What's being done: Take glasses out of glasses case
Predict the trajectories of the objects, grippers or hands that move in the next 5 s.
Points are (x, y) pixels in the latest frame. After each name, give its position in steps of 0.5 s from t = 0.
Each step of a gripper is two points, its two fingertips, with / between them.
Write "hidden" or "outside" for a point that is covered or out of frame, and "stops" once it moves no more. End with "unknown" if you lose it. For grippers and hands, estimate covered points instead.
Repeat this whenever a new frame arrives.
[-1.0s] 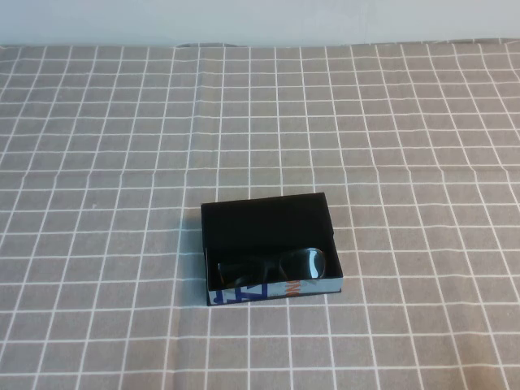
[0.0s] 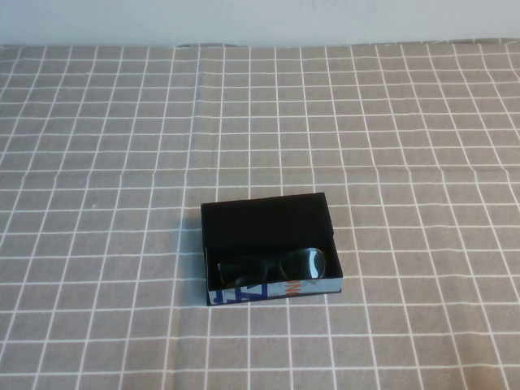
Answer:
robot's right gripper: outside outside outside (518, 288)/(518, 288) (368, 243)/(368, 243) (284, 267)/(282, 249) (274, 271)/(270, 251) (275, 279)/(270, 258) (276, 281)/(271, 261) (278, 273)/(273, 253) (278, 278)/(274, 261)

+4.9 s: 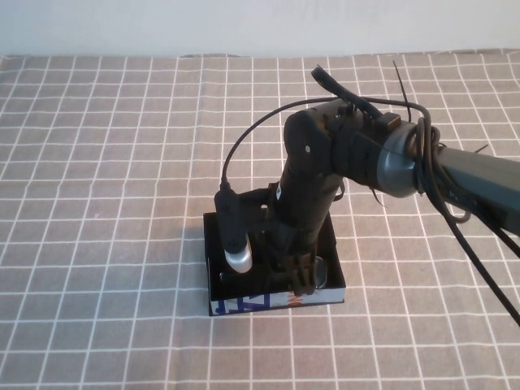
black sunglasses: (274, 278) (290, 266) (395, 259) (427, 277) (431, 286) stops
robot's right gripper: (279, 279)/(274, 260) (278, 266)/(277, 265) (372, 204)/(373, 203) (433, 264)/(434, 264) (423, 273)/(442, 274) (461, 270)/(477, 269) outside outside outside outside outside

